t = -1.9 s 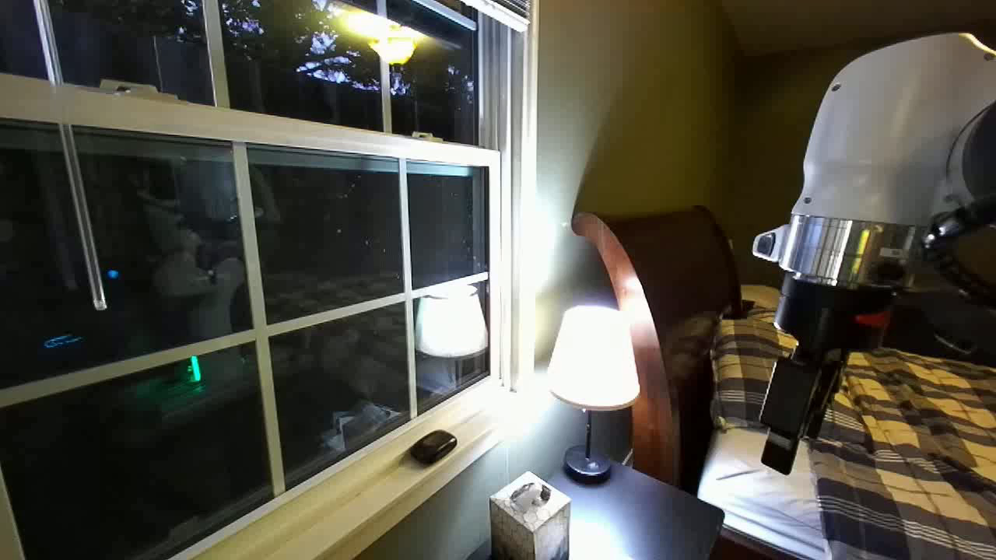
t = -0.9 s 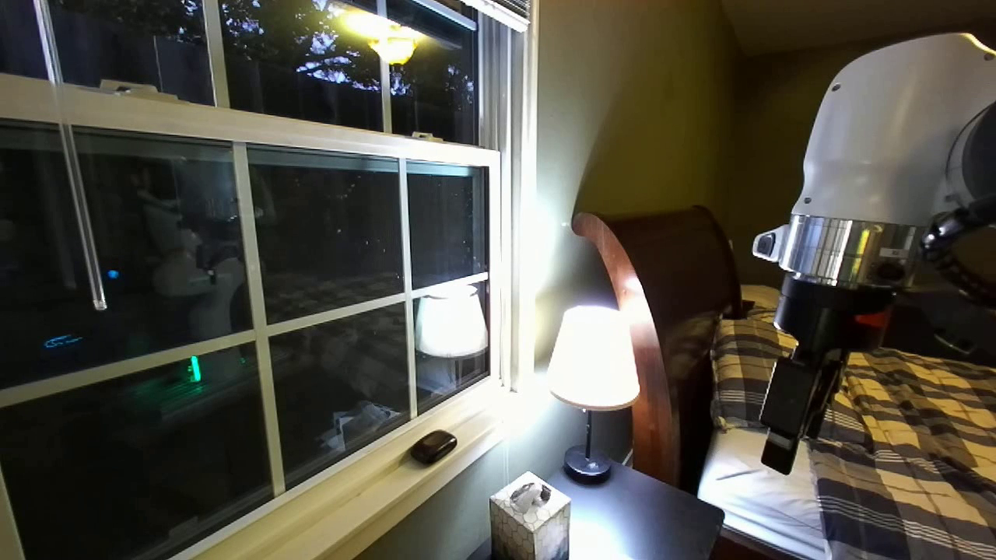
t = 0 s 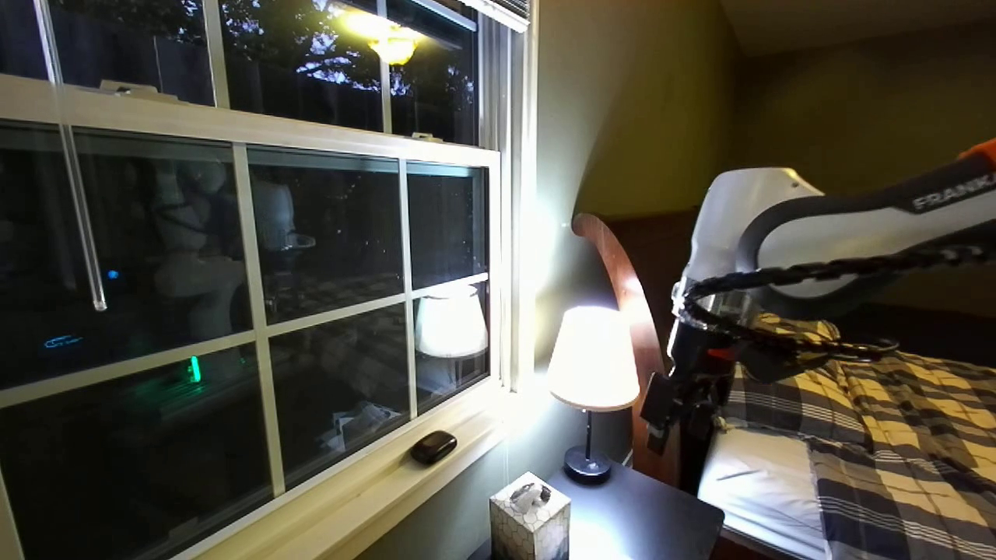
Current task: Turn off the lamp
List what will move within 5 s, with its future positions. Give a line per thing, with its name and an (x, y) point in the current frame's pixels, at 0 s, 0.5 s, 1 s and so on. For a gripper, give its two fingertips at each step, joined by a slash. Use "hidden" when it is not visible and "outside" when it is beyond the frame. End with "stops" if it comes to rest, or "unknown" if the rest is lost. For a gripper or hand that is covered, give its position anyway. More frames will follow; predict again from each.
gripper: (698, 434)/(659, 450) (630, 435)/(593, 450) (623, 431)/(586, 440) (633, 445)/(597, 454) (631, 454)/(595, 465) (631, 454)/(595, 464) (622, 464)/(588, 470) (601, 465)/(588, 465) (595, 459)/(594, 459) stops

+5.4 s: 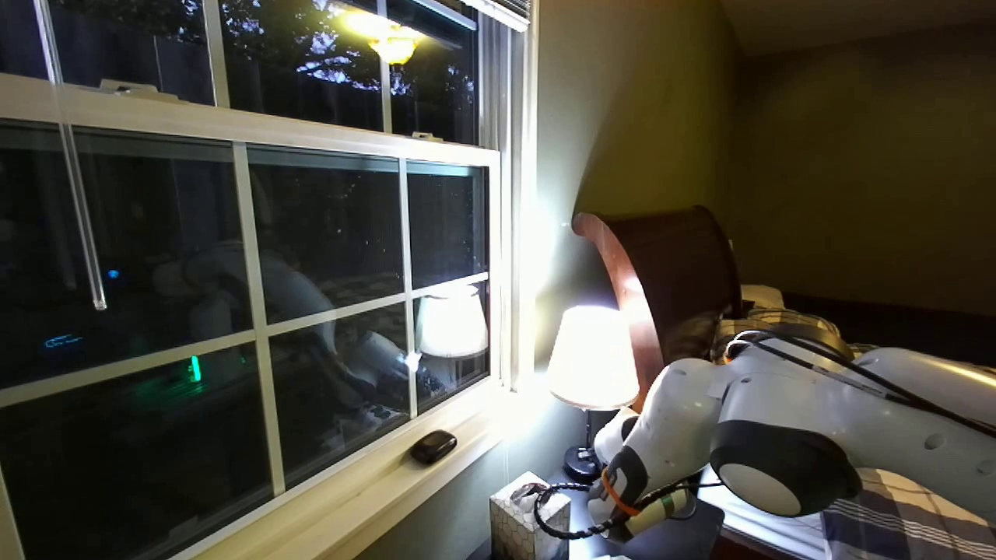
gripper: (595, 457)/(594, 457) (593, 458)/(592, 458) (595, 458)/(594, 458) (595, 459)/(595, 459) (600, 461)/(599, 461) (601, 460)/(601, 460) (601, 463)/(600, 463) (602, 469)/(602, 469) (598, 474)/(598, 474) (612, 463)/(612, 463) (674, 460)/(673, 460)

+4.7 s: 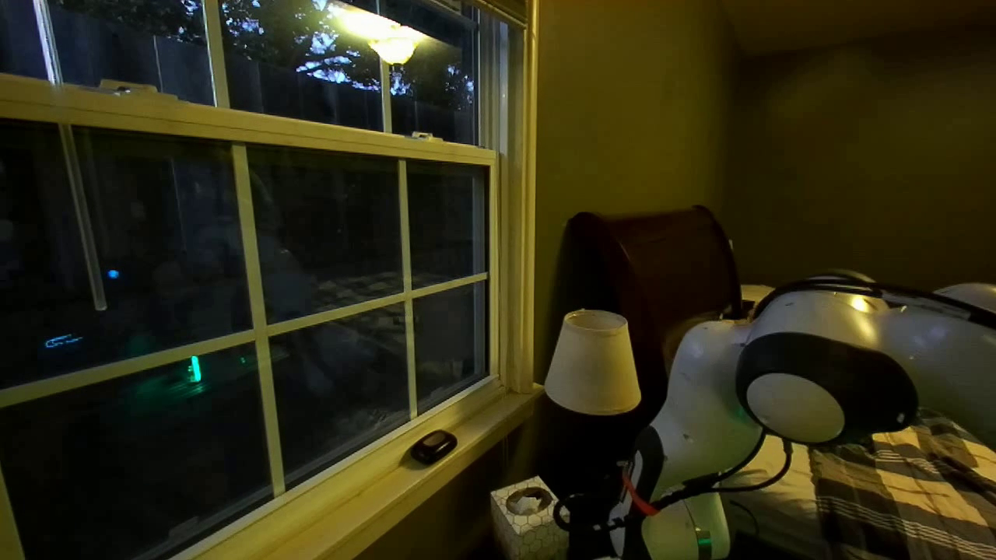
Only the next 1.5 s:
gripper: (632, 460)/(632, 460) (693, 463)/(692, 463) (713, 480)/(713, 480) (695, 472)/(689, 479)

